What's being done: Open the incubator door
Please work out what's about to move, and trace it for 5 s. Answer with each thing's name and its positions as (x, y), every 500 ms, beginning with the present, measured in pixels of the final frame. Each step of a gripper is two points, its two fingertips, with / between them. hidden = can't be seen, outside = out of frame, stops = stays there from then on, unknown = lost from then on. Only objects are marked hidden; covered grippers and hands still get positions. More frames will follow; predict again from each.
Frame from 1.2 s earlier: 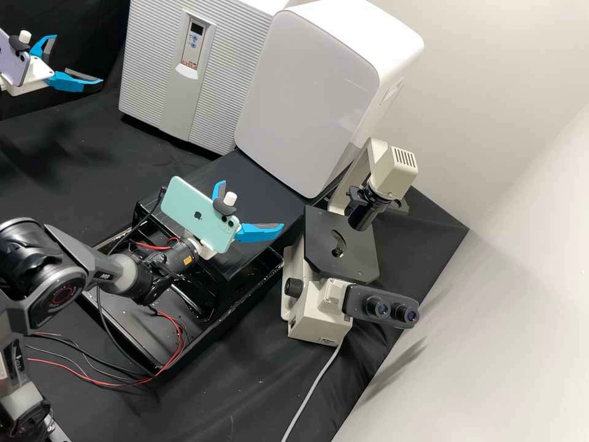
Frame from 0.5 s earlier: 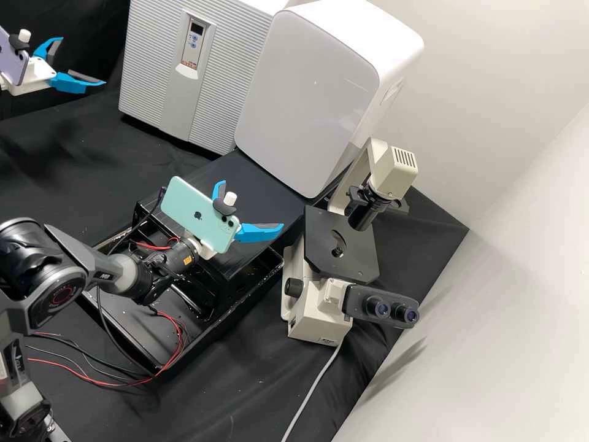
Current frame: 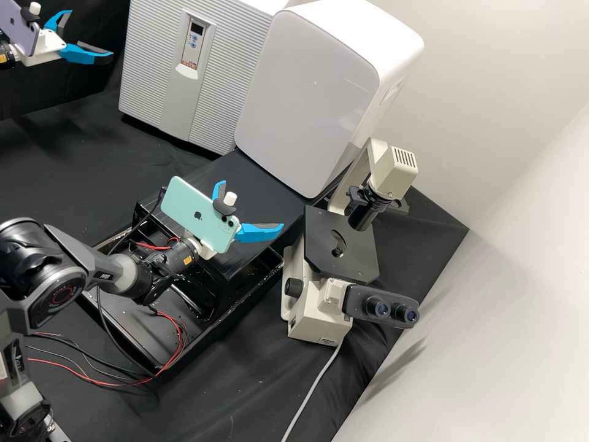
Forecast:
left gripper: (73, 11)/(113, 53) (111, 12)/(139, 55) (131, 17)/(154, 58) (137, 22)/(161, 61) (138, 25)/(162, 63) (135, 28)/(159, 66) (133, 32)/(157, 69) (132, 33)/(155, 66) (132, 33)/(153, 61) (131, 33)/(150, 56) (129, 35)/(143, 52)

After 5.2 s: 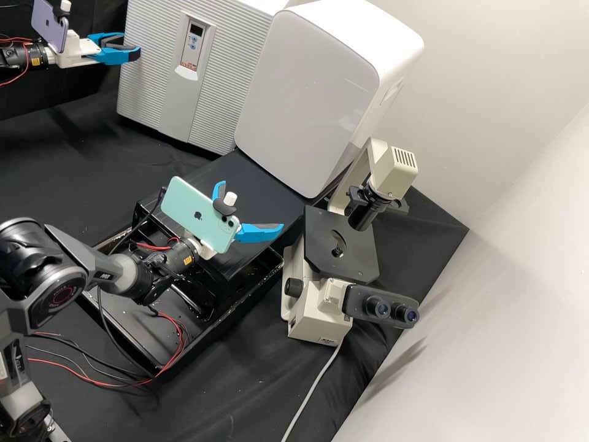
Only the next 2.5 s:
white ribbed incubator door: (189, 66) (186, 69) (185, 77) (191, 87) (204, 99) (206, 99)
left gripper: (129, 35)/(141, 51) (124, 38)/(135, 53) (118, 54)/(122, 66) (111, 56)/(112, 68) (83, 18)/(89, 30) (32, 19)/(48, 30)

